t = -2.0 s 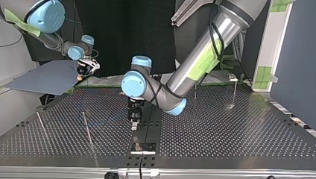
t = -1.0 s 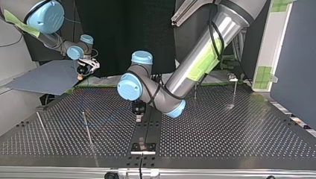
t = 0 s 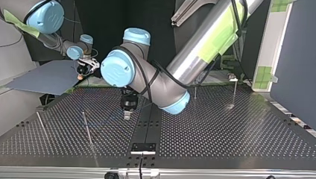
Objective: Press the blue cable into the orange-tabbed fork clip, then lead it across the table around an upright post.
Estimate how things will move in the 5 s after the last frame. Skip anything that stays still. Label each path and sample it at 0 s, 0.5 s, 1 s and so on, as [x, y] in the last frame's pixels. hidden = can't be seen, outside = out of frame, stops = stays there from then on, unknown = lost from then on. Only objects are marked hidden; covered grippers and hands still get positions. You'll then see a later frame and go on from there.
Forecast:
robot's left gripper: [129, 114] [112, 111] [100, 109] [101, 109] [106, 111] [106, 111] [106, 110] [105, 110] [105, 109] [104, 109] [108, 105]

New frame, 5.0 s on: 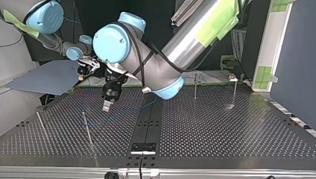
robot's left gripper: [108, 105] [114, 108] [116, 104] [124, 97] [134, 90] [147, 82] [161, 71] [166, 62] [172, 52] [175, 41] [176, 38]

